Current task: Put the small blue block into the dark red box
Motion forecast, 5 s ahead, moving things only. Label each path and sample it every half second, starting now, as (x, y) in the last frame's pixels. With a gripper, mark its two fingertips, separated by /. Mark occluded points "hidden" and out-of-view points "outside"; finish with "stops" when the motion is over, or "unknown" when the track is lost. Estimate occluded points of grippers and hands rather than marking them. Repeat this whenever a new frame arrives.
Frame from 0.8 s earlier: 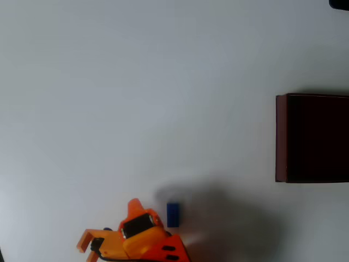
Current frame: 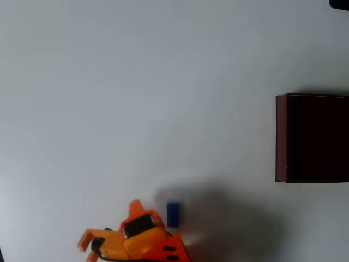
orange robot gripper: (134, 204)/(136, 201) (147, 214)/(161, 209) (160, 223)/(185, 217) (162, 222)/(191, 216) (161, 217)/(186, 217) (164, 216)/(185, 216) (166, 215)/(181, 215) (167, 212)/(181, 212) (196, 205)/(210, 204) (231, 197)/(245, 195) (276, 170)/(290, 168)

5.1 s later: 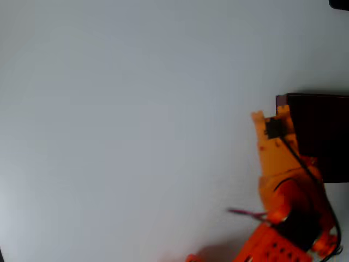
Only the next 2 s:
orange robot gripper: (286, 163)/(300, 160) (299, 144)/(322, 131) (259, 145)/(266, 136) (191, 175)/(196, 169) (151, 193)/(154, 189)

